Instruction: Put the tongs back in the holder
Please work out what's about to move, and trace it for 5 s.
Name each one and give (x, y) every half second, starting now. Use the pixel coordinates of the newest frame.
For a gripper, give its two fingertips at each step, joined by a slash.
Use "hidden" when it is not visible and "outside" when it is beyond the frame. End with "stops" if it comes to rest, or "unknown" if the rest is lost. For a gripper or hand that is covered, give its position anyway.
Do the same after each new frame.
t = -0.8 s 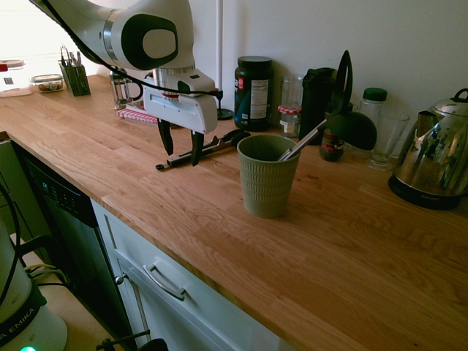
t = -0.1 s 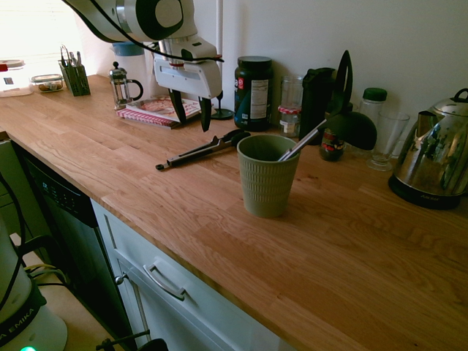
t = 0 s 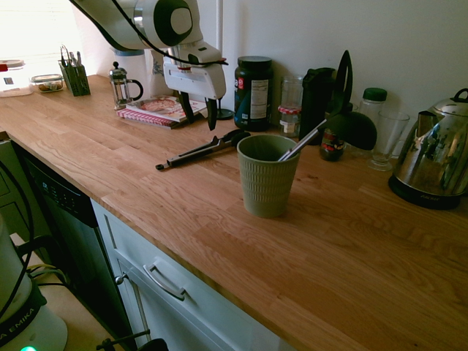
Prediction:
black and silver tongs: (207, 148) (207, 148) (207, 148) (205, 148) (202, 147) (208, 135) (228, 74) (263, 39) (295, 53) (301, 75) (308, 97)
gripper: (212, 128)/(192, 122) (219, 137)/(201, 131) (220, 141)/(202, 135) (216, 143)/(206, 140) (212, 145)/(208, 143) (212, 138)/(212, 138) (223, 65)/(223, 65) (270, 25)/(270, 25) (308, 38)/(308, 38) (320, 64)/(320, 64) (310, 88)/(310, 88)

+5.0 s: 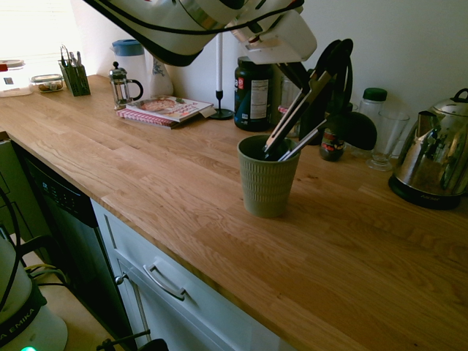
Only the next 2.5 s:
black and silver tongs: (308, 97) (299, 113) (295, 120) (294, 123) stops
gripper: (310, 88)/(310, 88) (302, 105)/(302, 105) (300, 111)/(300, 111) (304, 111)/(296, 110) (282, 83)/(265, 80) (214, 115)/(189, 108)

